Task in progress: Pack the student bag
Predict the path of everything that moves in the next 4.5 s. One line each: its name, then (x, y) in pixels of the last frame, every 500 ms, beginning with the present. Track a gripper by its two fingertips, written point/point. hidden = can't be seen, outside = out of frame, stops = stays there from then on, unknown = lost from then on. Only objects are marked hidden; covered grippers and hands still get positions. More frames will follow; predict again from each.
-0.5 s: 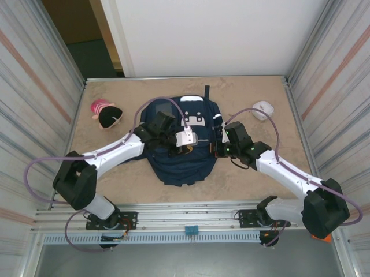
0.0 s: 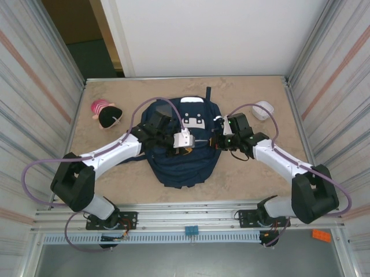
navy backpack: (182, 141) (181, 141) (179, 141) (179, 141) (179, 141) (182, 141) (195, 143) stops
robot's left gripper: (192, 148)/(192, 149) (191, 145)/(192, 156) (160, 120)/(169, 123) (160, 151)/(167, 152) (139, 129)/(155, 125) (143, 140)/(153, 137) (162, 137)/(171, 135) (124, 118)/(147, 116) (107, 142)/(128, 142) (109, 135)/(129, 136)
robot's right gripper: (213, 142)/(213, 142) (214, 132)/(221, 133) (197, 123)/(203, 123) (198, 151)/(204, 152) (204, 120)/(218, 123) (204, 136)/(216, 139) (222, 139)/(233, 144) (237, 117)/(257, 123) (247, 138)/(266, 140) (242, 135)/(260, 136)

